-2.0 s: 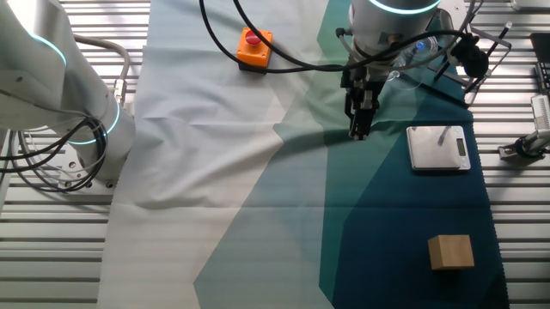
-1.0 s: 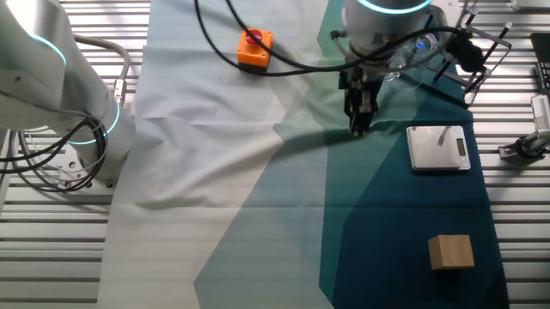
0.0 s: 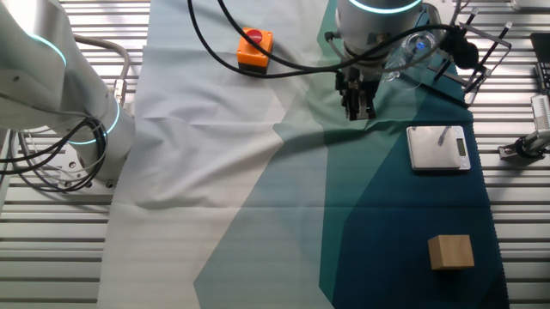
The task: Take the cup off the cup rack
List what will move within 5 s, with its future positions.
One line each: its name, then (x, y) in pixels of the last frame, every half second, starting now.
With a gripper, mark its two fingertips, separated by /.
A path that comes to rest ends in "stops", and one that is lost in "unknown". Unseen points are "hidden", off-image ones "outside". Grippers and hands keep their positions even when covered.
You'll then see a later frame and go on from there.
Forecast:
gripper: (351, 114)/(351, 114) (357, 110)/(357, 110) (372, 92)/(372, 92) (373, 86)/(373, 86) (380, 80)/(380, 80) (387, 78)/(387, 78) (390, 76)/(390, 76) (390, 75)/(390, 75) (388, 73)/(388, 73) (387, 74)/(388, 75) (380, 67)/(394, 80)

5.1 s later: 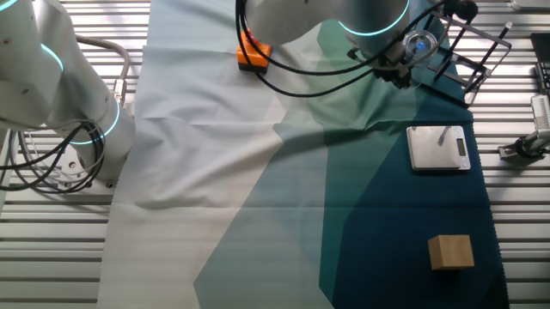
gripper: (378, 67)/(395, 81) (378, 67)/(398, 84) (380, 65)/(400, 81) (386, 67)/(399, 78) (387, 67)/(400, 78) (387, 69)/(399, 80) (385, 72)/(398, 83) (385, 72)/(397, 82) (385, 72)/(397, 83) (389, 76)/(393, 80) (391, 73)/(395, 77)

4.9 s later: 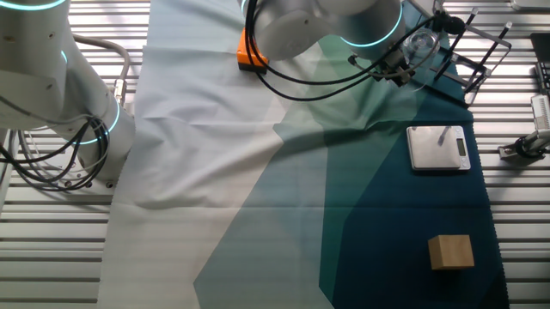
clear plastic cup: (413, 62) (414, 60) (414, 59) (416, 56) (419, 50) (424, 43) (427, 38) (425, 34) (427, 32) (429, 32) (425, 40)
gripper: (391, 73)/(395, 77) (391, 72)/(395, 76) (392, 70)/(396, 74) (394, 66)/(398, 70) (396, 60)/(400, 64) (401, 52)/(405, 57) (401, 47)/(405, 51) (398, 46)/(402, 50) (397, 39)/(402, 43) (399, 36)/(404, 41) (393, 48)/(398, 53)

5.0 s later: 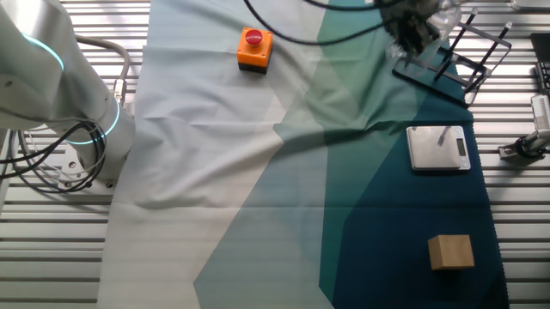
clear plastic cup: (425, 40) (409, 63) (399, 81) (387, 98) (386, 102) (384, 107) (379, 115) stops
gripper: (393, 48)/(398, 53) (381, 66)/(385, 71) (372, 85)/(377, 90) (364, 101)/(369, 106) (364, 104)/(369, 108) (364, 108)/(368, 112) (359, 113)/(364, 117) stops

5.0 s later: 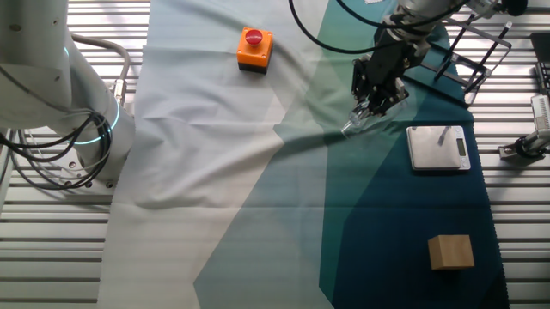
clear plastic cup: (377, 116) (378, 115) (393, 107) stops
gripper: (358, 113)/(362, 117) (359, 112)/(363, 117) (359, 111)/(366, 117) (357, 107)/(370, 119) (360, 105)/(372, 117) (369, 90)/(381, 103) (379, 83)/(386, 89) (388, 82)/(395, 88) (399, 78)/(406, 84) (402, 74)/(415, 84) (403, 75)/(418, 86)

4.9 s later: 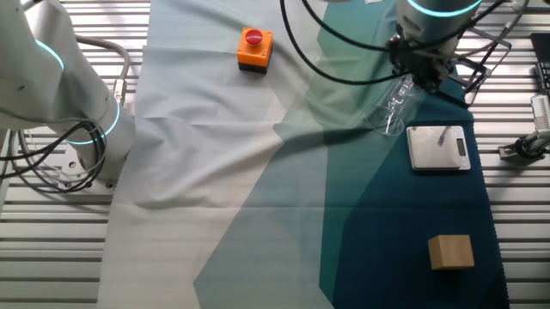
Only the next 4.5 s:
gripper: (402, 74)/(418, 86) (403, 79)/(418, 91) (401, 80)/(416, 91) (400, 81)/(414, 92) (400, 81)/(414, 93) stops

